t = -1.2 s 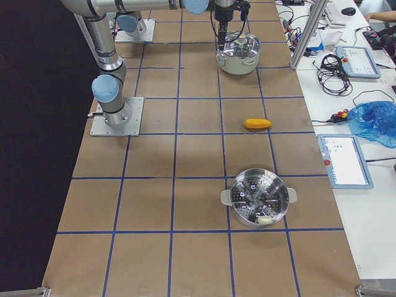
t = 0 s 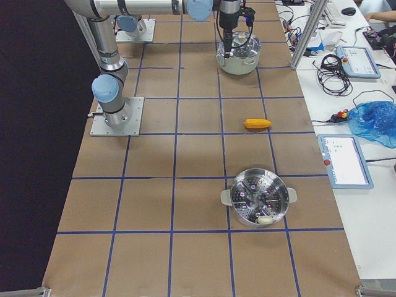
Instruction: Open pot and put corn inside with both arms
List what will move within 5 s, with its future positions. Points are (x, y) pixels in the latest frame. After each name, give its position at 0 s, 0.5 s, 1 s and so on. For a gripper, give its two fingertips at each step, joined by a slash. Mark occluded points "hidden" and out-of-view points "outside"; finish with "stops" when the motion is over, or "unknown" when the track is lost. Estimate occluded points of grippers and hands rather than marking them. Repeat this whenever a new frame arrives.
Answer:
yellow corn cob: (257, 124) (257, 124) (257, 124) (257, 124) (257, 119) (254, 97) (252, 77) (248, 64) (246, 53) (244, 42) (240, 48)
right gripper: (227, 58)/(227, 54) (246, 83)/(245, 78) (251, 99)/(250, 94) (256, 116)/(256, 110) (260, 124)/(259, 118) (258, 102)/(257, 96) (255, 82)/(254, 76) (251, 69)/(250, 64) (248, 57)/(247, 52) (246, 47)/(246, 42) (244, 50)/(244, 46)

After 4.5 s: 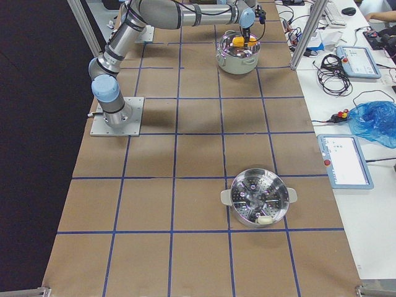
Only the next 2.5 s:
yellow corn cob: (244, 41) (240, 48) (236, 53) stops
right gripper: (246, 46)/(246, 41) (244, 51)/(244, 46) (240, 53)/(240, 49) (230, 50)/(230, 46) (220, 48)/(220, 44) (213, 46)/(214, 42)

